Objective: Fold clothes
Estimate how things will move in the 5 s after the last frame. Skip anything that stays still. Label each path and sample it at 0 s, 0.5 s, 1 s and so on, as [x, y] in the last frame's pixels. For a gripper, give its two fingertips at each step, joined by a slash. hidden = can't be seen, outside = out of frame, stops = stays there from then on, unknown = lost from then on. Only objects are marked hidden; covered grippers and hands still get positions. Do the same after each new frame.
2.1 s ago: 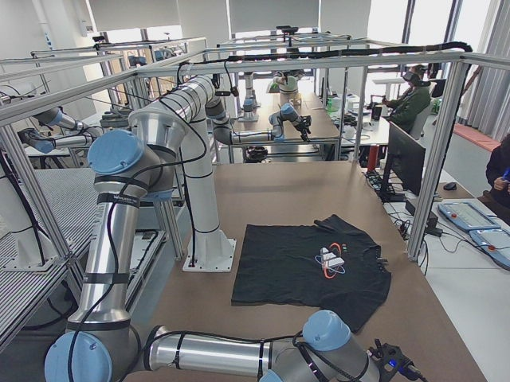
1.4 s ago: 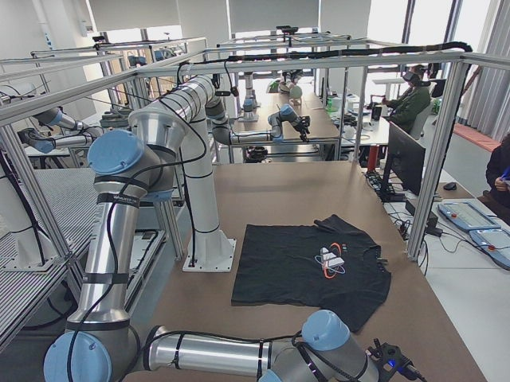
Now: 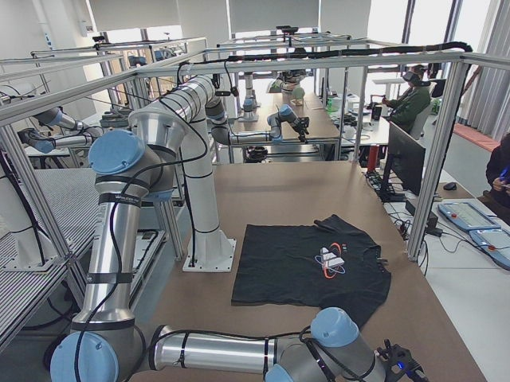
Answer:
right gripper: outside outside outside [367, 337]/[374, 334] [361, 340]/[368, 337] [357, 342]/[364, 339] [357, 338]/[364, 334] [356, 327]/[363, 324] [356, 322]/[362, 320] [357, 329]/[363, 326] [358, 335]/[364, 333]

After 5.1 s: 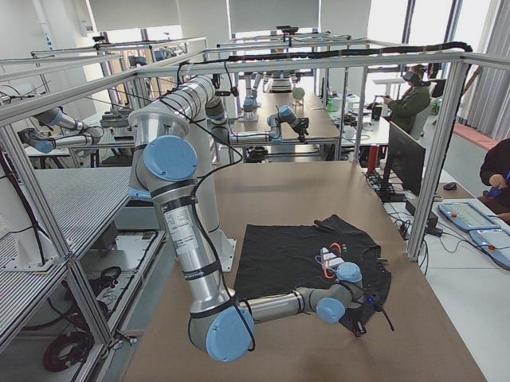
right gripper: [359, 337]/[364, 334] [358, 322]/[361, 321] [352, 303]/[354, 301] [345, 283]/[347, 282] [345, 276]/[348, 275] [346, 275]/[348, 275] [345, 276]/[348, 276] [345, 279]/[349, 278] [341, 287]/[346, 285] [335, 296]/[340, 294] [329, 297]/[334, 295]

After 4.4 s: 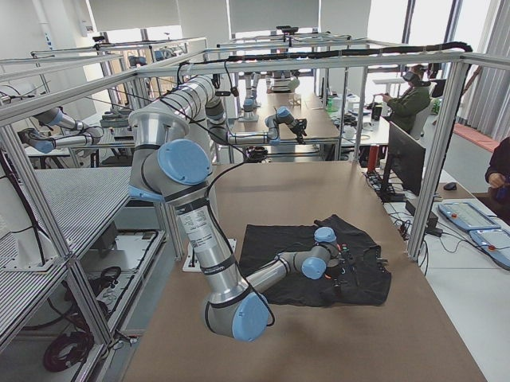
left gripper: [300, 144]/[304, 143] [300, 144]/[304, 143] [300, 144]/[304, 143] [300, 144]/[304, 143] [300, 144]/[304, 143] [308, 158]/[312, 157] [319, 177]/[322, 175] [329, 196]/[332, 194] [331, 207]/[333, 204] [331, 216]/[334, 214] [331, 216]/[334, 214]
right gripper: [336, 296]/[341, 294] [330, 297]/[335, 295] [324, 298]/[328, 295] [317, 298]/[322, 296] [311, 298]/[316, 296] [307, 297]/[312, 294] [303, 294]/[308, 292] [300, 292]/[305, 289] stops

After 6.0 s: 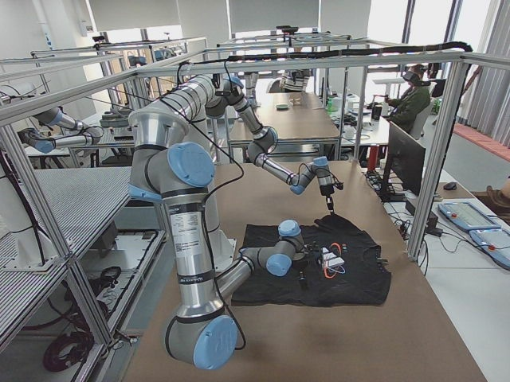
left gripper: [331, 214]/[333, 213] [333, 222]/[334, 221] [334, 230]/[336, 229] [335, 234]/[337, 232] [329, 232]/[331, 230] [321, 231]/[323, 229] [314, 232]/[316, 229] [310, 230]/[314, 228] [305, 227]/[308, 225] [297, 223]/[300, 221] [291, 221]/[295, 219]
right gripper: [303, 290]/[308, 288] [303, 292]/[308, 290] [303, 294]/[309, 292] [304, 296]/[309, 293] [304, 298]/[310, 296] [305, 300]/[311, 298] [304, 300]/[310, 298] [304, 300]/[310, 298] [304, 299]/[309, 296] [297, 297]/[303, 295] [283, 298]/[289, 296]

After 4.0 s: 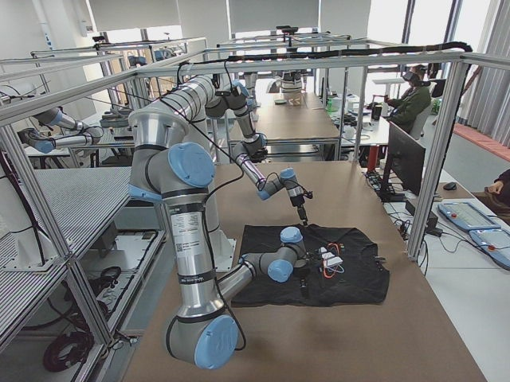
left gripper: [304, 227]/[308, 224] [296, 223]/[299, 221] [291, 221]/[294, 219] [289, 221]/[292, 219] [287, 221]/[290, 219] [285, 221]/[288, 219] [285, 221]/[288, 218] [284, 221]/[287, 218] [272, 223]/[276, 221] [260, 225]/[264, 223] [248, 228]/[252, 225]
right gripper: [304, 298]/[309, 296] [296, 297]/[302, 294] [281, 298]/[287, 296] [261, 301]/[266, 301] [240, 304]/[245, 305] [229, 304]/[234, 306] [228, 302]/[233, 303] [228, 299]/[232, 301] [227, 297]/[231, 299] [227, 295]/[230, 297] [226, 294]/[229, 294]

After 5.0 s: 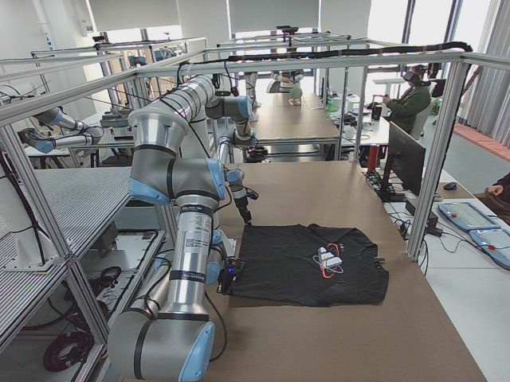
black printed T-shirt: [309, 266] [309, 266] [309, 266] [308, 265] [308, 264] [310, 263] [315, 263] [323, 263] [330, 263] [336, 263] [339, 264]
left gripper: [248, 228]/[252, 225] [247, 228]/[250, 226] [246, 227]/[248, 226] [244, 224]/[246, 223] [242, 221]/[244, 220] [248, 214]/[250, 213] [260, 208]/[261, 208] [285, 206]/[286, 205] [301, 202]/[303, 201] [315, 202]/[316, 202] [329, 209]/[330, 208]
right gripper: [226, 294]/[229, 294] [226, 294]/[229, 294] [226, 293]/[229, 294] [226, 291]/[228, 292] [226, 289]/[228, 290] [236, 279]/[238, 279] [252, 272]/[254, 272] [282, 274]/[285, 273] [308, 275]/[310, 274] [330, 279]/[333, 278] [354, 288]/[356, 287]

